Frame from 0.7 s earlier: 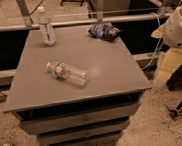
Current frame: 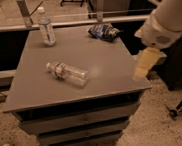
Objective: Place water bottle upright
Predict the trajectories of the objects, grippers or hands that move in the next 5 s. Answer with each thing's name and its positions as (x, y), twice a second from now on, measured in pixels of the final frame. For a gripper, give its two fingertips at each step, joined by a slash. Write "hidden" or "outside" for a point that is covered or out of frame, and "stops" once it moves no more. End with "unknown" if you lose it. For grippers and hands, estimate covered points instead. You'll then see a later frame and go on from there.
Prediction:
clear water bottle with red-edged label: (69, 73) (69, 73) (69, 73) (69, 73) (69, 73) (69, 73) (69, 71) (69, 68) (71, 57) (76, 42) (84, 31)
robot gripper with yellow fingers: (137, 79)/(135, 35) (111, 76)/(114, 34) (86, 75)/(93, 35) (66, 74)/(74, 37) (53, 78)/(63, 42) (51, 81)/(61, 50) (53, 79)/(61, 55) (58, 74)/(63, 59) (60, 60)/(64, 47) (63, 43)/(68, 31) (73, 30)/(78, 18)

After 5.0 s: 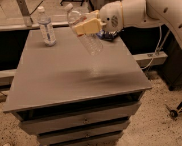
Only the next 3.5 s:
clear water bottle with red-edged label: (84, 31) (88, 35) (91, 40) (92, 48) (92, 54) (93, 57) (96, 57) (95, 58)
robot gripper with yellow fingers: (73, 30)/(78, 18) (79, 36)/(82, 24) (84, 42)/(87, 30) (85, 49)/(88, 38) (86, 54)/(89, 43) (88, 58)/(90, 47) (92, 66)/(95, 47) (98, 72)/(97, 44)

